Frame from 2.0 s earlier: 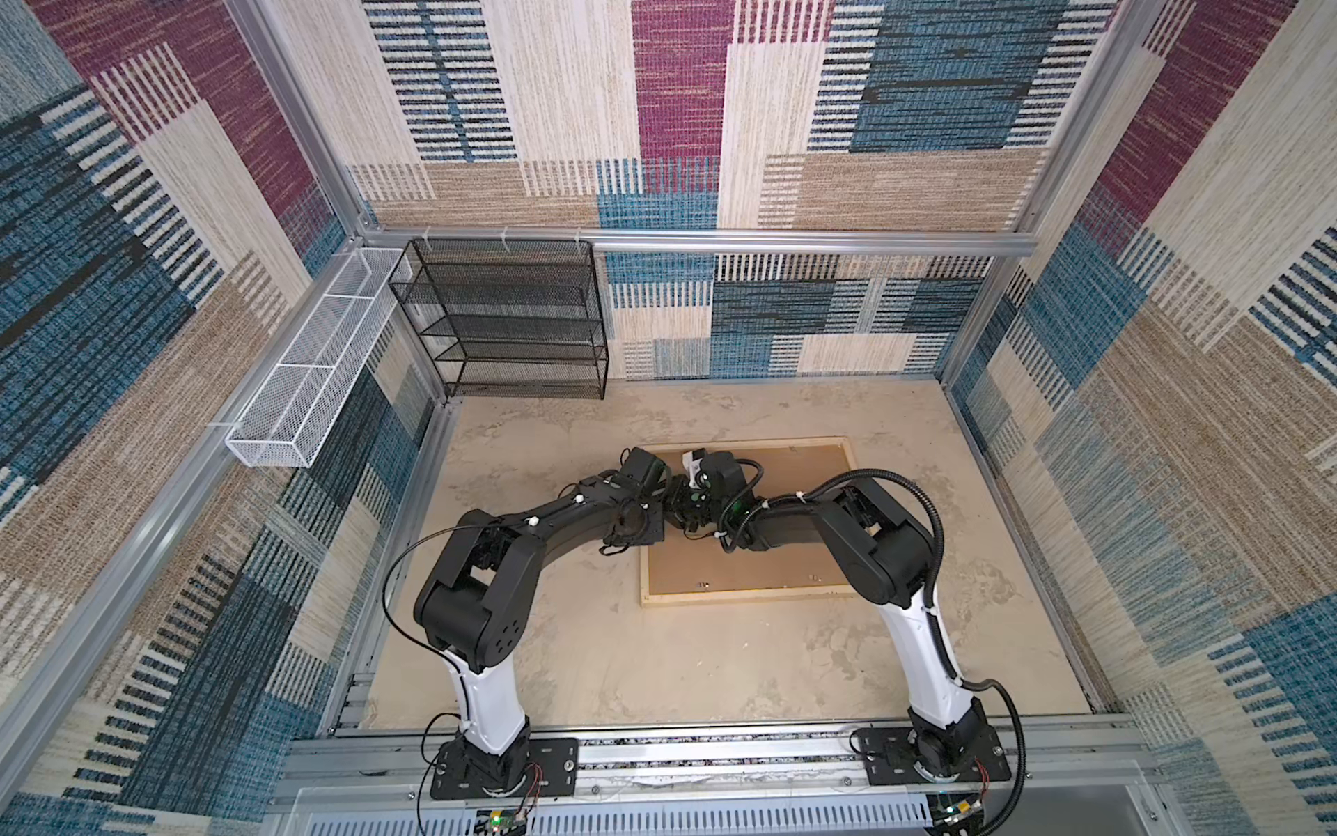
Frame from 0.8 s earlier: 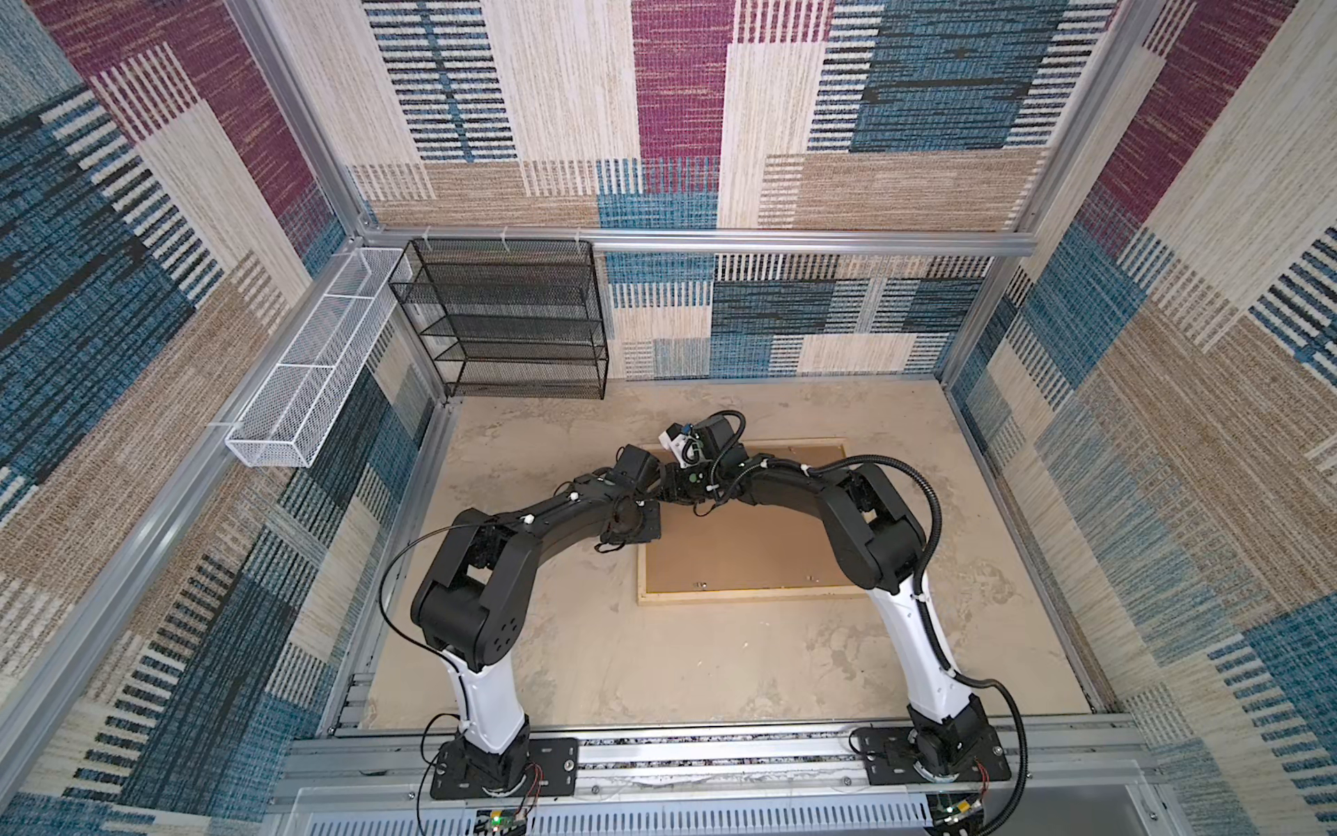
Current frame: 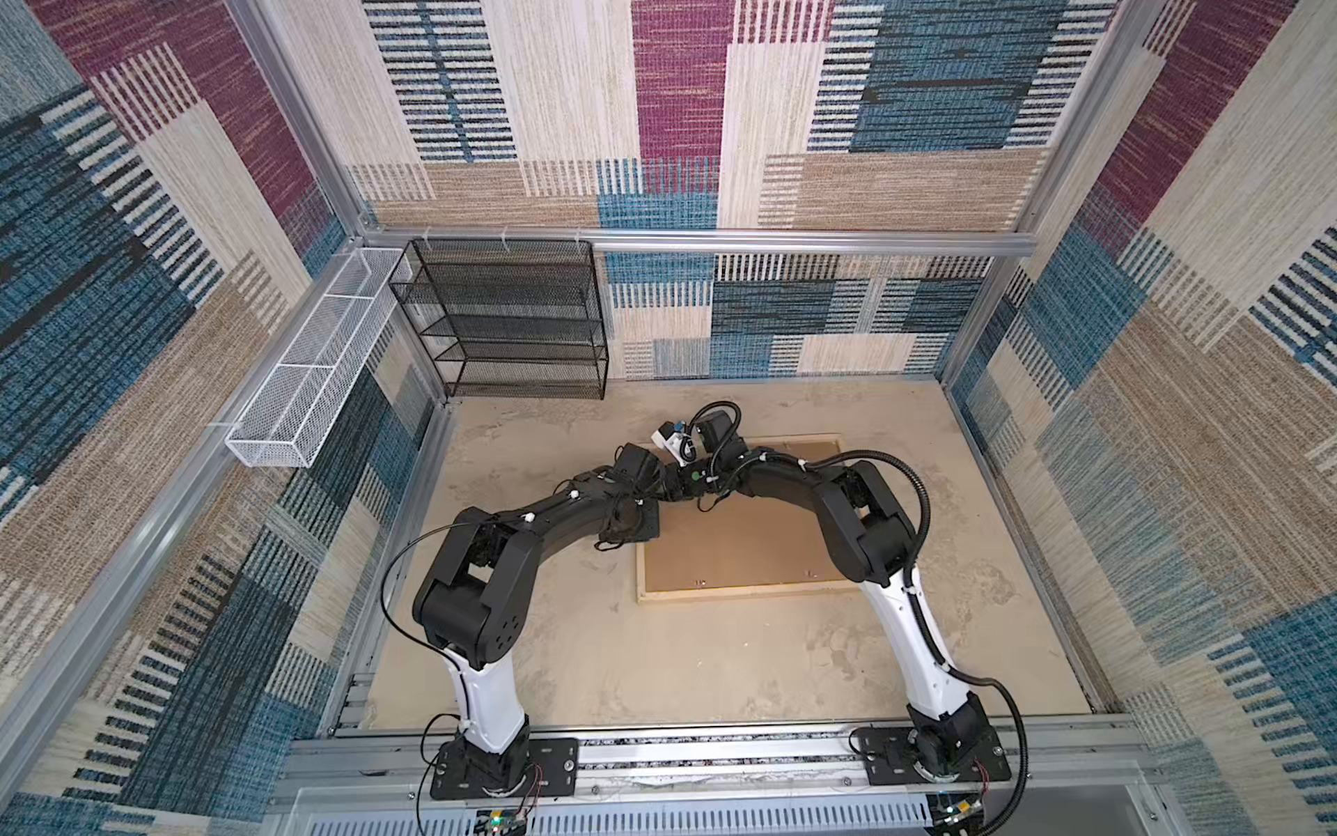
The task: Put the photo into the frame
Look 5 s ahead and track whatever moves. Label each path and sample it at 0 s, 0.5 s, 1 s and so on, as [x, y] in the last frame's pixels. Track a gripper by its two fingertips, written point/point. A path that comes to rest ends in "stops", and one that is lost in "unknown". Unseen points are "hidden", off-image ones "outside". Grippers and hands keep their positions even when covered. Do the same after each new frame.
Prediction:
robot's left gripper: [638, 533]/[646, 533] [638, 533]/[646, 532] [638, 533]/[646, 533] [638, 534]/[646, 534] [638, 532]/[647, 532] [639, 537]/[654, 537] [668, 607]/[680, 608] [661, 597]/[674, 596] [639, 524]/[651, 522] [636, 510]/[650, 509] [649, 521]/[658, 521]
robot's right gripper: [639, 497]/[647, 496] [643, 494]/[651, 494] [642, 493]/[649, 494] [644, 498]/[649, 497] [654, 485]/[663, 485] [690, 432]/[711, 429] [715, 433]/[743, 425] [753, 448]/[780, 443] [798, 506]/[827, 509] [776, 476]/[799, 479] [687, 464]/[701, 465]

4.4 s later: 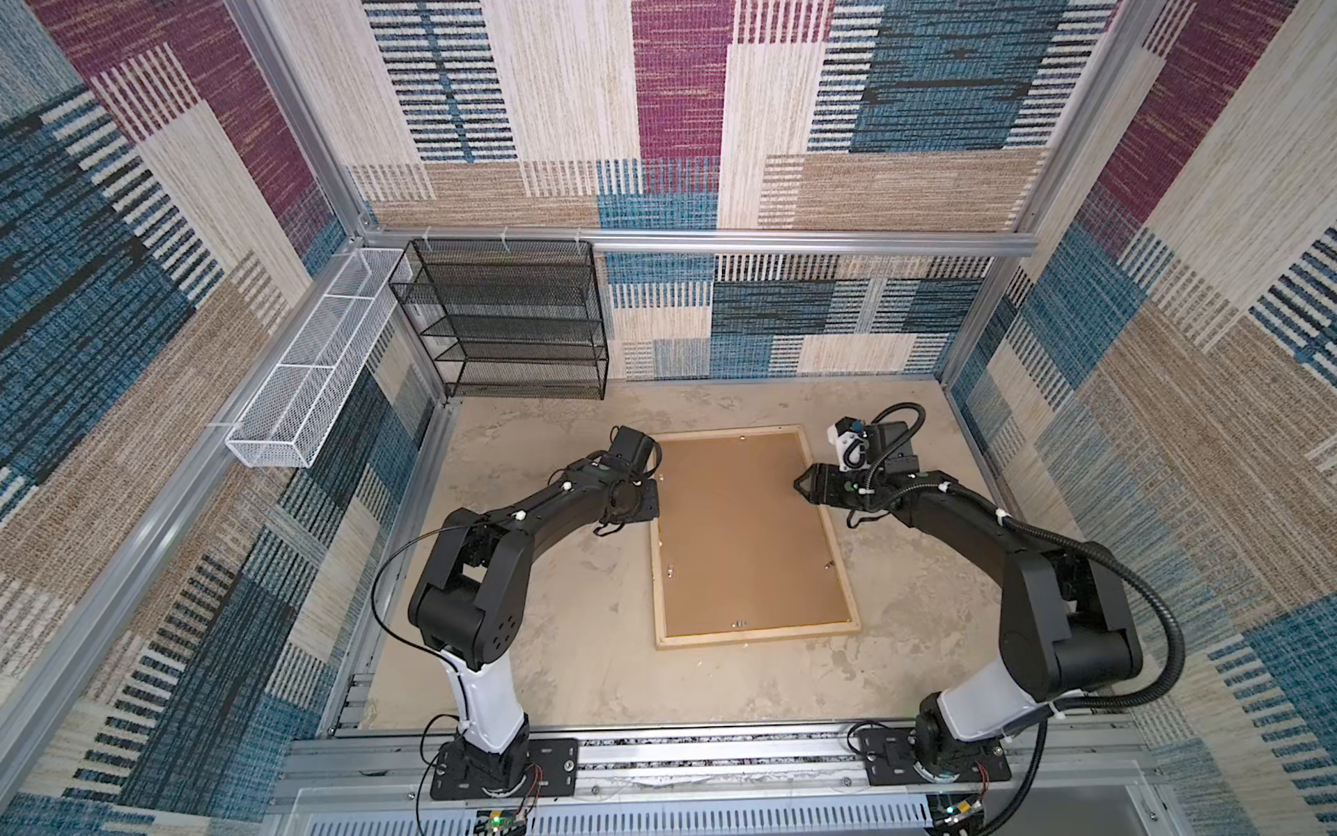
robot's left gripper: [634, 509]/[648, 507] [648, 519]/[658, 518] [651, 522]/[656, 521] [652, 520]/[658, 520] [643, 522]/[652, 521] [643, 589]/[655, 589] [658, 595]/[666, 595] stops
robot's right gripper: [794, 484]/[820, 488] [701, 462]/[717, 463] [657, 472]/[670, 473] [647, 474]/[658, 475] [657, 470]/[669, 469] [685, 530]/[699, 530] [666, 560]/[679, 560] [671, 565]/[685, 565] [659, 566]/[670, 566] stops

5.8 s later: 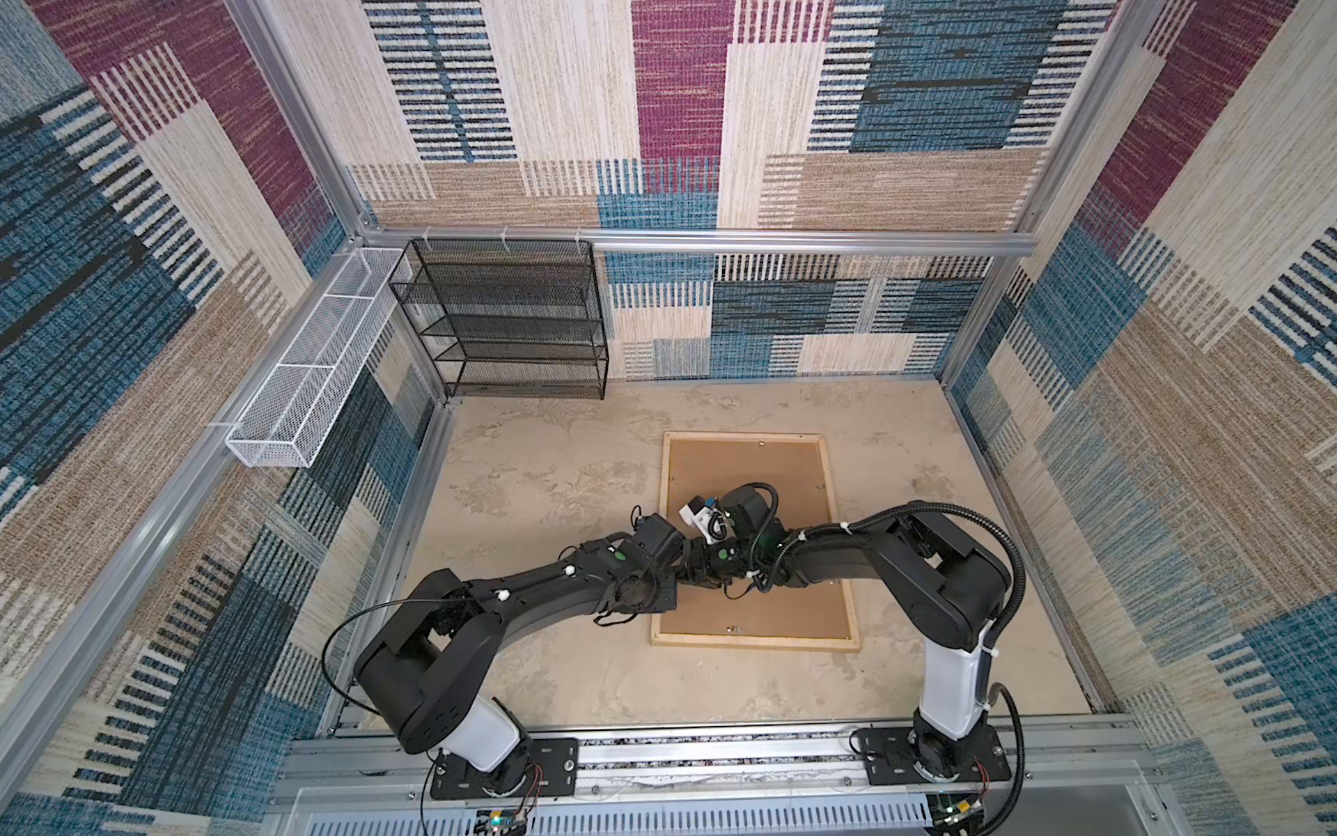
robot's right gripper: [658, 574]/[671, 578] [656, 575]/[669, 580] [656, 571]/[668, 578] [655, 568]/[665, 577] [650, 563]/[660, 572] [657, 560]/[667, 568] [663, 557]/[675, 566] [659, 558]/[670, 566] [650, 561]/[661, 568] [662, 495]/[678, 501] [703, 409]/[734, 406]

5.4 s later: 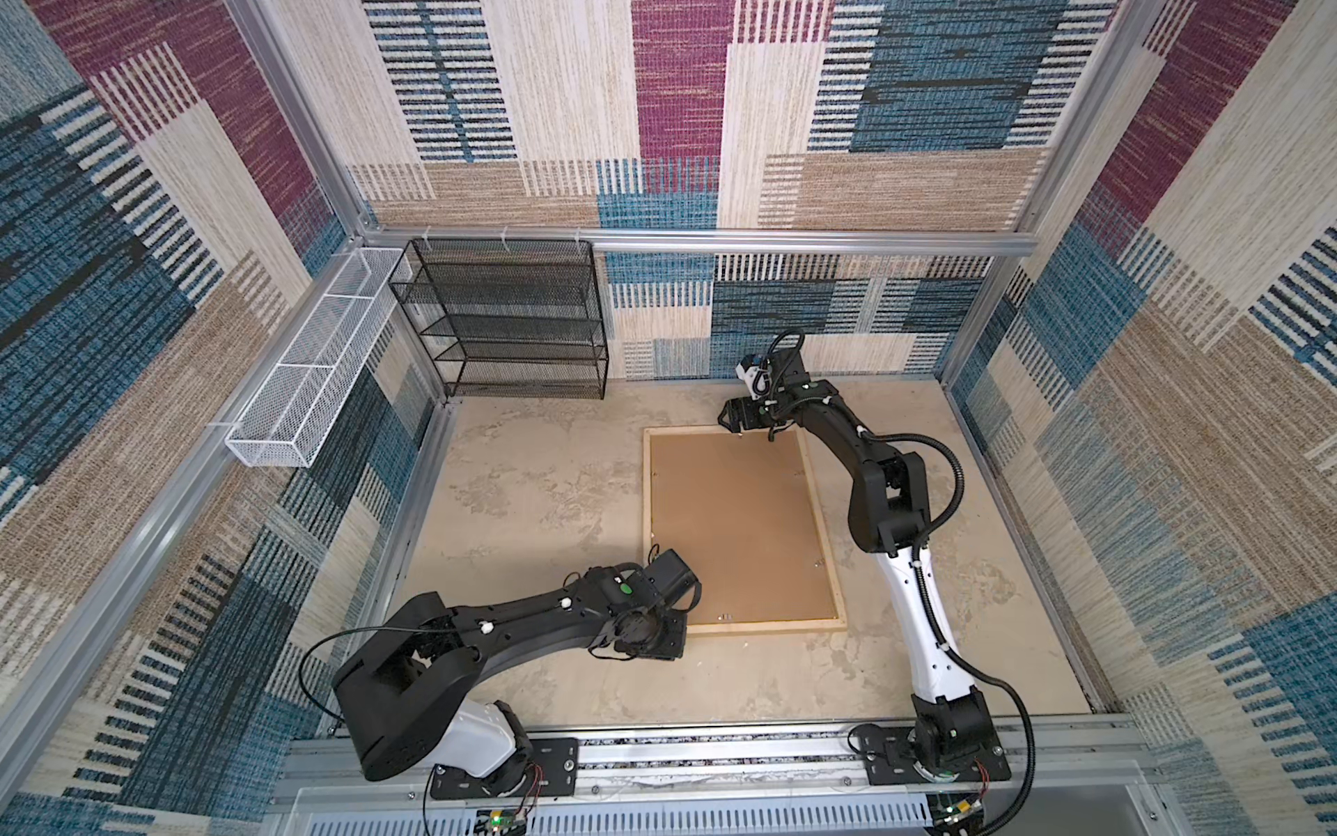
wooden picture frame: [731, 522] [735, 512] [739, 502] [739, 504] [739, 504] [749, 517] [758, 528] stops
robot's left gripper: [662, 646]/[675, 647] [650, 623]/[662, 622] [616, 544]/[630, 542] [621, 531]/[636, 528] [629, 533]/[640, 532] [633, 541]/[641, 540] [637, 546]/[645, 546] stops
robot's right gripper: [722, 419]/[752, 414] [771, 430]/[800, 430] [829, 500]/[862, 509] [829, 476]/[860, 484] [786, 486]/[813, 492] [723, 502]/[742, 509] [669, 500]/[682, 510] [648, 498]/[662, 508] stops

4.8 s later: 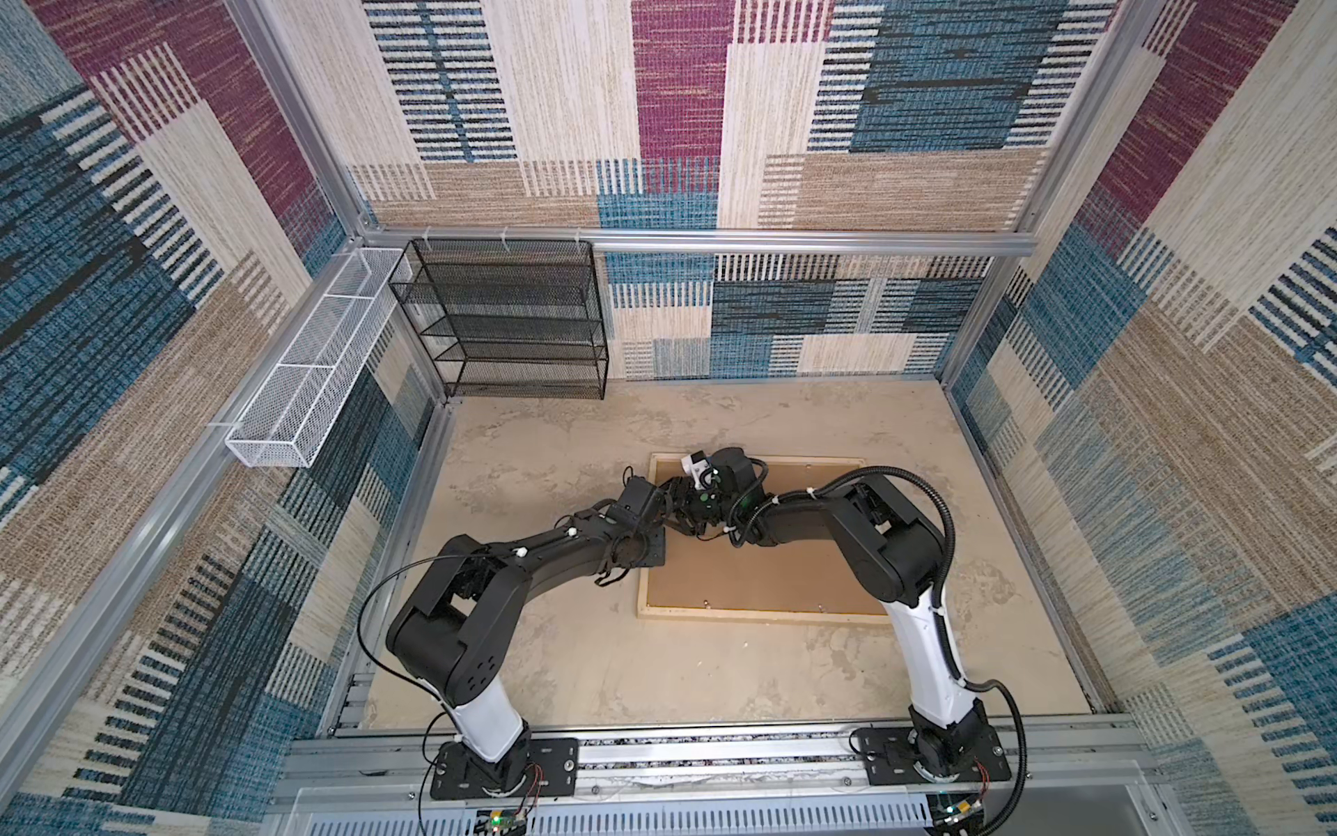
wooden picture frame: [762, 533] [762, 533] [737, 516] [722, 505] [716, 502] [717, 500] [719, 484] [726, 474] [714, 498] stops
robot's left gripper: [646, 552]/[653, 552] [644, 551]/[651, 550] [619, 538]/[627, 537] [602, 520]/[618, 519] [610, 512]/[627, 513] [635, 511]/[656, 516] [678, 549]/[700, 564] [705, 564]/[723, 582] [719, 546]/[733, 561] stops
robot's right gripper: [644, 499]/[656, 514] [651, 489]/[665, 499] [756, 459]/[780, 464] [815, 483]/[833, 484] [822, 484]/[831, 484] [820, 486]/[828, 486] [829, 458]/[836, 458] [835, 428]/[842, 428] [825, 444]/[837, 444] [814, 489]/[830, 489] [815, 499]/[827, 499]

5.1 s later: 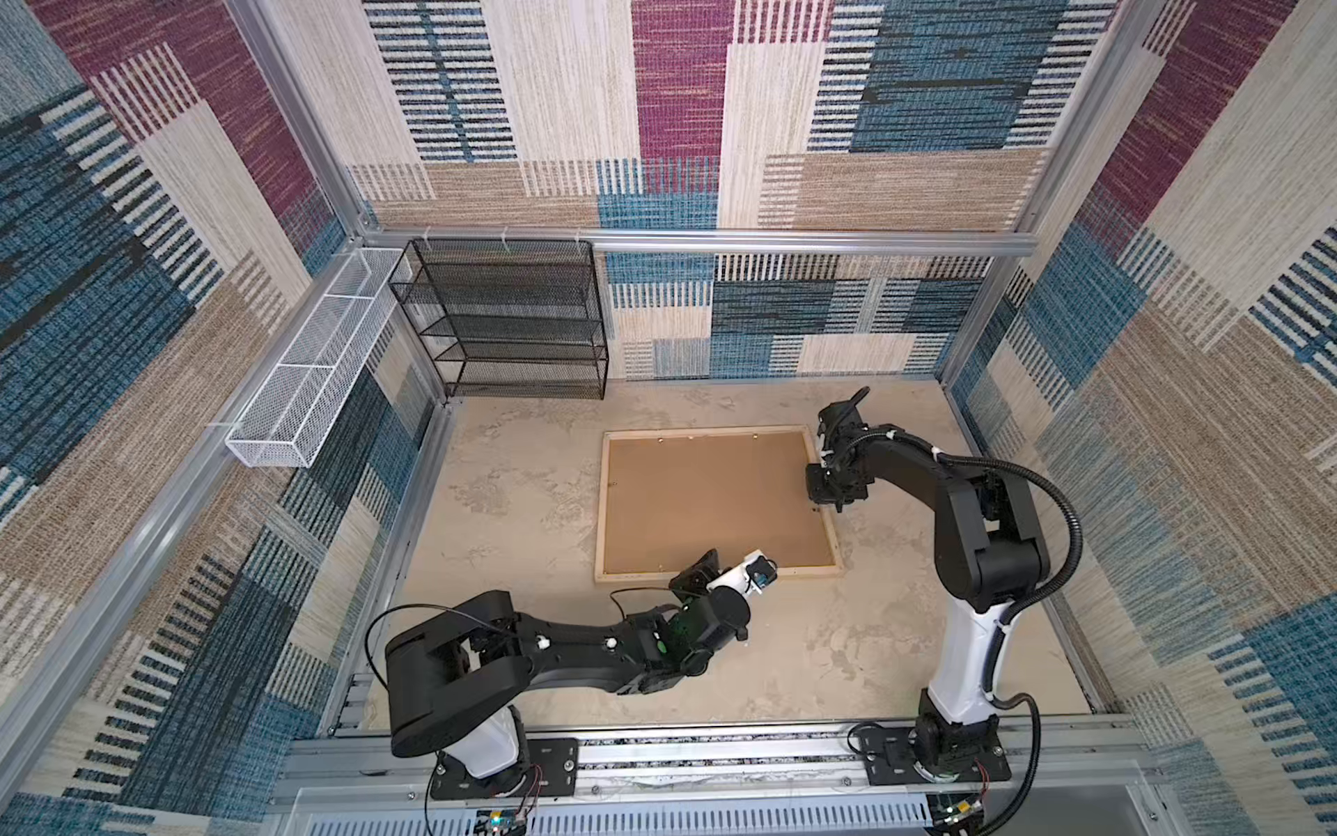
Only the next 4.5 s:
wooden picture frame: [712, 502] [718, 487] [720, 476] [718, 470] [714, 469] [712, 472] [707, 478] [700, 485] stops
robot's right gripper: [817, 499]/[826, 499] [822, 476]/[828, 475] [828, 456]/[834, 456] [827, 456]/[833, 456] [826, 458]/[832, 458] [824, 461]/[830, 461] [815, 477]/[821, 477] [807, 487]/[813, 487] [802, 492]/[813, 492] [808, 481]/[813, 481]

